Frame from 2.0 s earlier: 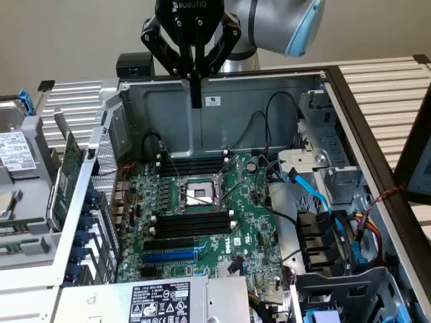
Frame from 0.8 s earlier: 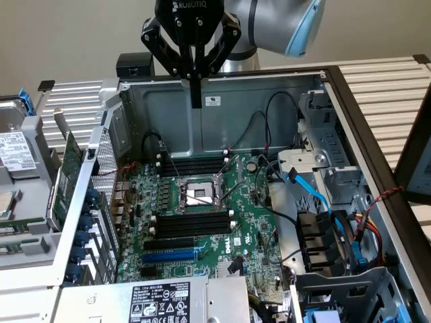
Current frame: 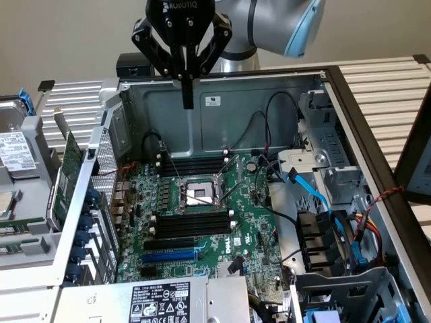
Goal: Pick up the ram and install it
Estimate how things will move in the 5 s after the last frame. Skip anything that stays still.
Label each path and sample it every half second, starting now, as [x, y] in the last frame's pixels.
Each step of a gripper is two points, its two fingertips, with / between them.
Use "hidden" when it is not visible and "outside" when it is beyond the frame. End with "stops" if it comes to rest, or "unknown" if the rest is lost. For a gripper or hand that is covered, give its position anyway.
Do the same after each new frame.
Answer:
black two-finger gripper: [186, 108]/[191, 108] [171, 110]/[176, 110] [155, 111]/[161, 111] [140, 113]/[145, 112] [124, 114]/[129, 113] [107, 115]/[113, 115] [91, 117]/[96, 116] [75, 119]/[80, 118] [58, 121]/[64, 120] [42, 122]/[48, 122] [26, 125]/[32, 125]

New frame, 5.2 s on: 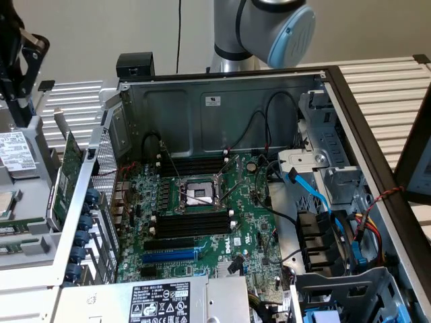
black two-finger gripper: [20, 127]/[26, 126] [7, 129]/[11, 128] [0, 131]/[2, 130] outside outside outside outside outside outside outside outside

